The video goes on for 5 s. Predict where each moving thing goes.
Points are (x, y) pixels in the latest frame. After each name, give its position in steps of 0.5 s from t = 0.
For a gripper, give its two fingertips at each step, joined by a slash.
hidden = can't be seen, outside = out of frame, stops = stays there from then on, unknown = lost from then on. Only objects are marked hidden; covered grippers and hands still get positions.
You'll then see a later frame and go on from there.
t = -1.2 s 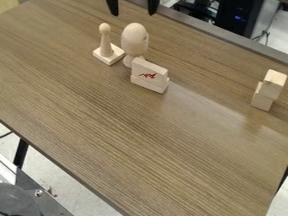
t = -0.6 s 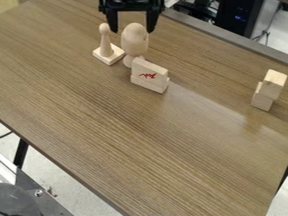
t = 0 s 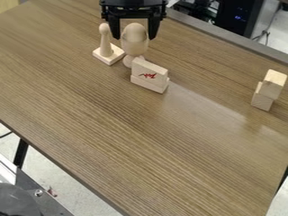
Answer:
wooden ball: (135, 34) (135, 32) (137, 20) (139, 7) (145, 5) (158, 20) (170, 37) (185, 55) (191, 79) (183, 105) (175, 110)
black robot gripper: (117, 39)/(152, 39) (121, 34)/(155, 34) (123, 21)/(156, 22) (125, 8)/(156, 10) (131, 7)/(161, 8) (143, 23)/(172, 22) (156, 40)/(184, 41) (170, 57)/(199, 60) (176, 80)/(205, 86) (167, 107)/(198, 114) (154, 114)/(191, 123)

